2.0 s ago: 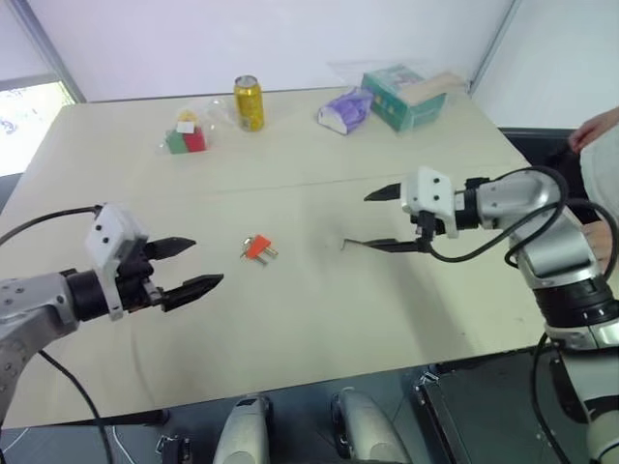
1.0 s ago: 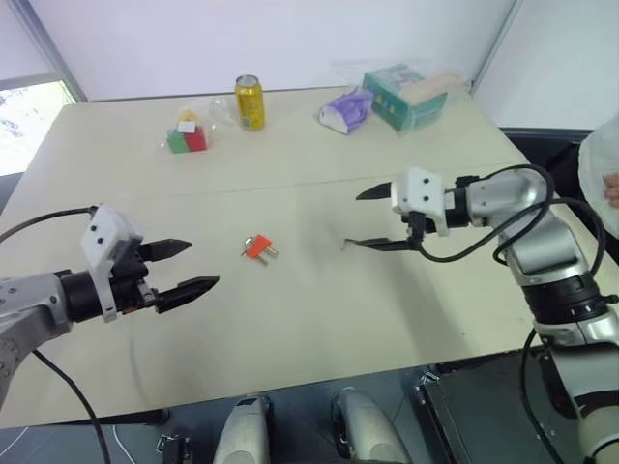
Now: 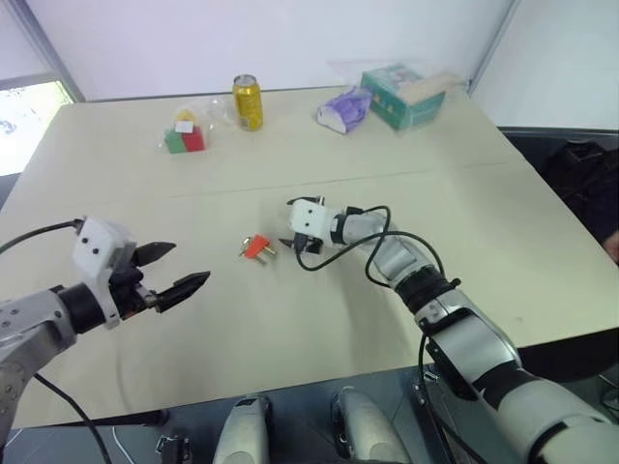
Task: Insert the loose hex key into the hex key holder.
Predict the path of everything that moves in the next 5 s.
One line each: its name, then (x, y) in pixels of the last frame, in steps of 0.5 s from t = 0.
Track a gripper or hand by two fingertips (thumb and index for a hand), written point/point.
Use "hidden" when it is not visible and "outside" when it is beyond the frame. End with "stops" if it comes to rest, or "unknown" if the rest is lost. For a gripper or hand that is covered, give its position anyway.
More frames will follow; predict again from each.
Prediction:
orange hex key holder: (257, 248) (249, 251) (241, 255) (237, 256) (236, 253) (237, 251) (236, 252) (230, 254) (224, 256) stops
left gripper: (176, 246)/(211, 273) (175, 244)/(210, 272) (173, 241)/(209, 269) (170, 239)/(208, 266) (168, 236)/(207, 264) (168, 234)/(208, 262) (174, 232)/(213, 260) (169, 230)/(209, 258) (150, 242)/(191, 269) stops
right gripper: (286, 203)/(279, 240) (268, 218)/(259, 255) (254, 228)/(245, 266) (246, 236)/(240, 267) (246, 242)/(241, 261) (249, 247)/(246, 256) (256, 242)/(251, 259) (257, 234)/(243, 264) (249, 235)/(232, 266) (237, 241)/(221, 274) (231, 247)/(224, 261)
human hand on the left: outside (601, 215)/(588, 222) outside outside outside (617, 200)/(609, 195) (613, 219)/(597, 212) (616, 206)/(606, 200) (614, 201)/(597, 207) (615, 206)/(604, 207) (615, 205)/(603, 204)

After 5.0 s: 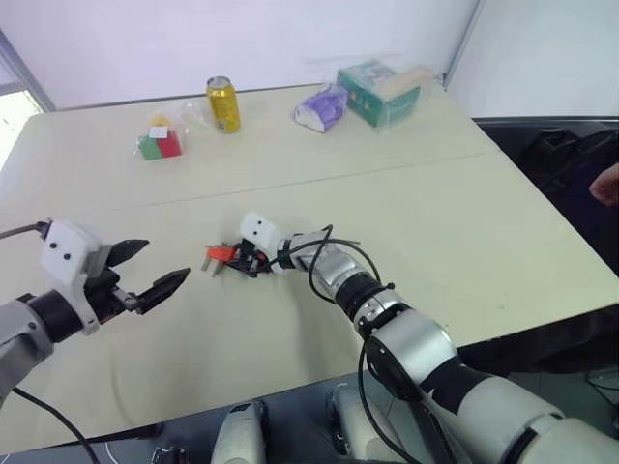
orange hex key holder: (221, 255) (242, 219) (223, 177) (228, 185) (233, 185) (239, 187) (245, 188) (245, 188) (242, 188) (242, 194) (243, 188)
metal L-shaped hex key: (339, 241) (345, 241) (343, 241) (345, 241) (347, 241) (347, 241) (347, 241) (347, 241) (351, 242) (350, 242) (336, 185)
left gripper: (150, 242)/(191, 269) (157, 220)/(197, 247) (212, 157)/(243, 187) (228, 156)/(255, 188) (231, 154)/(258, 188) (236, 165)/(256, 190) (240, 181)/(251, 190) (240, 181)/(251, 190) (238, 182)/(248, 191) (239, 188)/(249, 197) (240, 183)/(250, 191)
right gripper: (231, 247)/(224, 261) (248, 212)/(248, 223) (232, 160)/(242, 183) (238, 169)/(248, 190) (243, 167)/(252, 193) (246, 169)/(255, 195) (250, 169)/(257, 195) (250, 167)/(257, 199) (296, 164)/(309, 215) (346, 215)/(347, 250) (333, 160)/(332, 184)
human hand on the left: (615, 205)/(603, 204) (615, 210)/(603, 203) (616, 205)/(603, 200) (616, 210)/(602, 203) (616, 203)/(604, 200) (616, 199)/(604, 198) (615, 195)/(603, 194) (603, 221)/(582, 215) (597, 216)/(577, 211) outside outside

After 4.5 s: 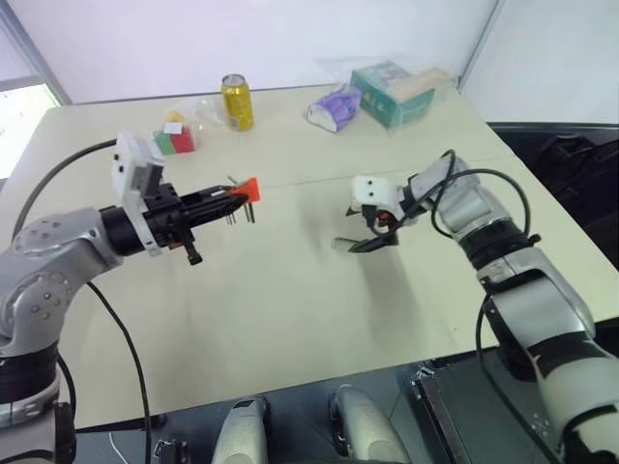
orange hex key holder: (242, 194) (243, 188) (245, 182) (249, 175) (249, 172) (250, 170) (251, 169) stops
metal L-shaped hex key: (350, 242) (336, 185) (322, 129) (294, 98) (270, 110) (252, 121) (252, 119) (245, 115) (241, 113) (249, 115) (254, 117)
left gripper: (239, 188)/(249, 197) (240, 183)/(250, 191) (241, 177)/(251, 185) (245, 171)/(254, 178) (245, 168)/(255, 175) (246, 165)/(255, 173) (246, 165)/(255, 173) (246, 165)/(255, 173) (246, 164)/(256, 172) stops
right gripper: (346, 215)/(347, 250) (333, 160)/(332, 184) (320, 105)/(317, 117) (292, 73)/(288, 79) (267, 83)/(263, 90) (248, 93)/(244, 99) (248, 93)/(245, 99) (240, 87)/(236, 93) (236, 84)/(232, 91) (243, 86)/(240, 93) (249, 88)/(246, 95)

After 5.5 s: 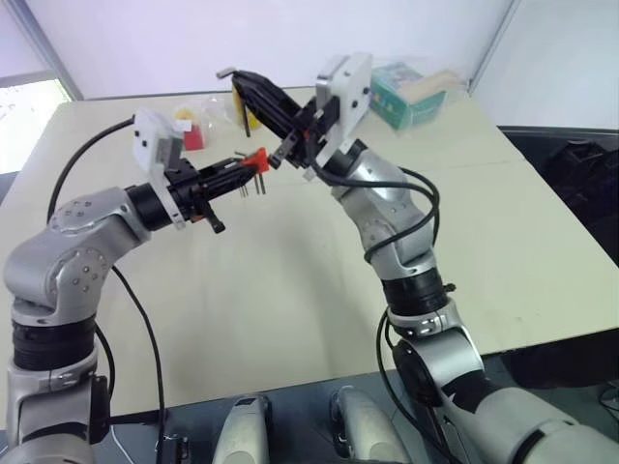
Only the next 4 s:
orange hex key holder: (253, 165) (253, 161) (252, 160) (254, 157) (252, 157) (252, 155) (278, 177) (320, 213) (339, 239)
metal L-shaped hex key: (241, 100) (248, 108) (248, 108) (249, 108) (251, 110) (255, 128) (287, 174) (329, 215) (349, 242)
left gripper: (249, 160)/(258, 168) (249, 157)/(258, 164) (248, 156)/(257, 163) (249, 152)/(258, 160) (248, 151)/(257, 159) (246, 148)/(256, 155) (272, 170)/(282, 177) (316, 207)/(324, 213) (336, 233)/(343, 238)
right gripper: (235, 71)/(232, 78) (242, 80)/(239, 88) (242, 79)/(239, 87) (244, 79)/(240, 87) (246, 80)/(243, 88) (257, 90)/(238, 108) (305, 134)/(287, 153) (368, 171)/(350, 189) (393, 185)/(375, 202)

